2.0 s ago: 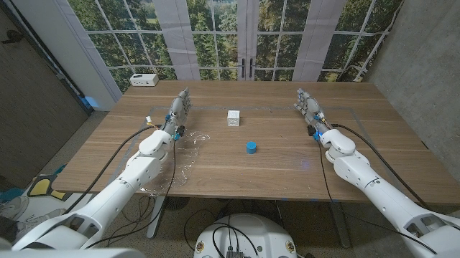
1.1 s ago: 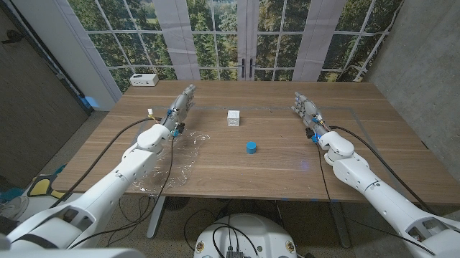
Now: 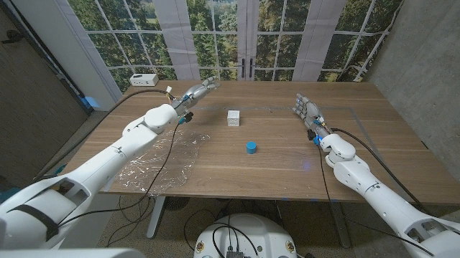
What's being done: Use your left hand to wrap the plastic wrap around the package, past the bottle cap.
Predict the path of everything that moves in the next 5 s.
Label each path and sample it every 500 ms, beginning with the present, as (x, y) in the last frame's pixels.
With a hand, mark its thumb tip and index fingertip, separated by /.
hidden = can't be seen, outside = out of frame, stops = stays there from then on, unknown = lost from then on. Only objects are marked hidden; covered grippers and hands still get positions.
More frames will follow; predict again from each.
left robot hand: (218, 85)/(213, 77) (228, 87)/(224, 77) (232, 95)/(231, 80) (234, 100)/(233, 83) (229, 102)/(234, 88) (230, 109)/(234, 95) (231, 114)/(233, 101) (232, 118)/(234, 105) (233, 121)/(235, 109) stops

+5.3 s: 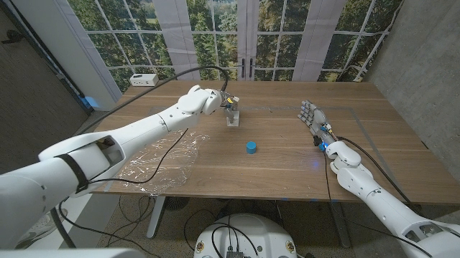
small white package: (233, 118) (232, 115) (230, 114) (227, 113) (223, 116) (216, 120) (210, 124) (202, 131) (191, 137) (181, 142) (174, 145)
left robot hand: (231, 123)/(235, 112) (230, 119)/(234, 109) (228, 118)/(232, 107) (225, 118)/(230, 107) (220, 120)/(225, 109) (214, 124)/(219, 113) (208, 129)/(212, 117) (200, 135)/(204, 124) (190, 141)/(194, 129) (180, 145)/(183, 134) (173, 148)/(176, 137)
right robot hand: (311, 105)/(303, 102) (311, 105)/(302, 101) (309, 104)/(300, 100) (307, 103)/(298, 100) (304, 103)/(295, 99) (301, 102)/(292, 99) (298, 102)/(289, 98) (295, 101)/(286, 98) (292, 101)/(282, 97) (289, 101)/(280, 97) (288, 101)/(278, 97)

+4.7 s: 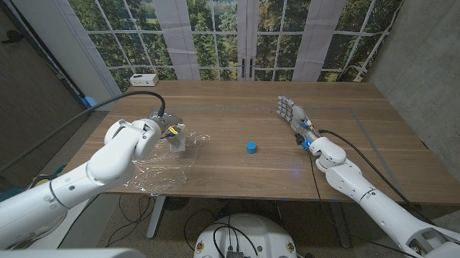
small white package: (178, 143) (171, 146) (170, 149) (168, 151) (167, 149) (166, 147) (166, 142) (166, 142) (166, 142) hidden hidden
left robot hand: (176, 147)/(180, 135) (170, 149)/(173, 138) (169, 151)/(172, 140) (168, 151)/(169, 141) (166, 150)/(165, 136) (165, 147)/(162, 130) (166, 143)/(165, 123) (175, 141)/(182, 120) (188, 141)/(195, 124) (195, 142)/(203, 130) (199, 143)/(208, 135)

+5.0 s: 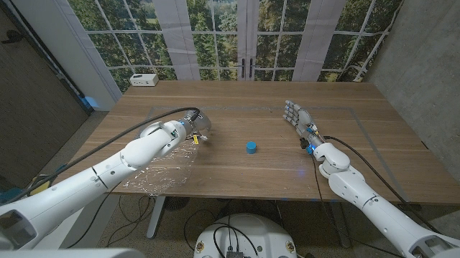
clear plastic wrap: (162, 161) (162, 161) (162, 161) (162, 161) (160, 161) (156, 161) (152, 161) stops
left robot hand: (199, 143)/(208, 135) (199, 144)/(208, 136) (197, 144)/(206, 135) (190, 144)/(198, 134) (181, 146)/(187, 134) (169, 149)/(175, 135) (158, 152)/(163, 136) (153, 153)/(156, 138) (151, 155)/(153, 141) (151, 157)/(152, 143) (151, 160)/(153, 146)
right robot hand: (295, 105)/(286, 101) (295, 105)/(286, 101) (294, 105)/(285, 101) (294, 105)/(284, 101) (290, 105)/(281, 101) (286, 105)/(276, 100) stops

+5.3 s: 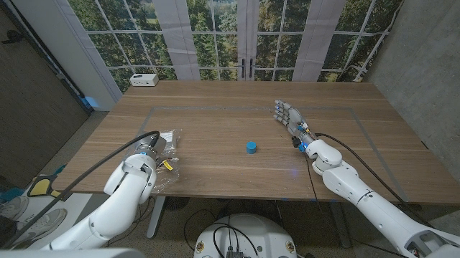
clear plastic wrap: (151, 160) (151, 160) (152, 158) (151, 157) (150, 155) (151, 155) (152, 153) (157, 149) (161, 144) (163, 140) hidden
left robot hand: (152, 161)/(154, 148) (147, 165)/(147, 153) (141, 168)/(139, 157) (138, 169)/(135, 157) (138, 168)/(133, 156) (144, 161)/(140, 146) (152, 153)/(149, 137) (160, 147)/(157, 131) (168, 142)/(167, 126) (176, 139)/(176, 124) (180, 138)/(182, 123)

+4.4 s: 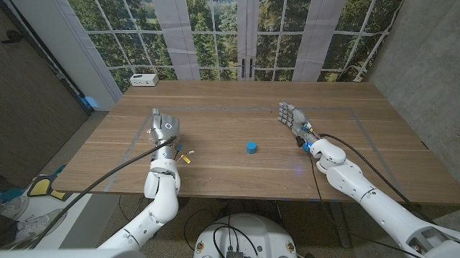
small white package: hidden hidden hidden hidden hidden hidden hidden hidden (201, 122) (203, 131) (203, 134)
clear plastic wrap: (163, 140) hidden hidden hidden (165, 135) (165, 134) hidden hidden (197, 125) (199, 132) (200, 135)
left robot hand: (175, 139)/(175, 124) (179, 138)/(181, 123) (183, 136)/(186, 121) (181, 133)/(183, 114) (177, 128)/(176, 107) (175, 123)/(174, 99) (180, 119)/(178, 95) (193, 118)/(193, 92) (203, 120)/(208, 97) (204, 129)/(207, 112) (208, 132)/(208, 118)

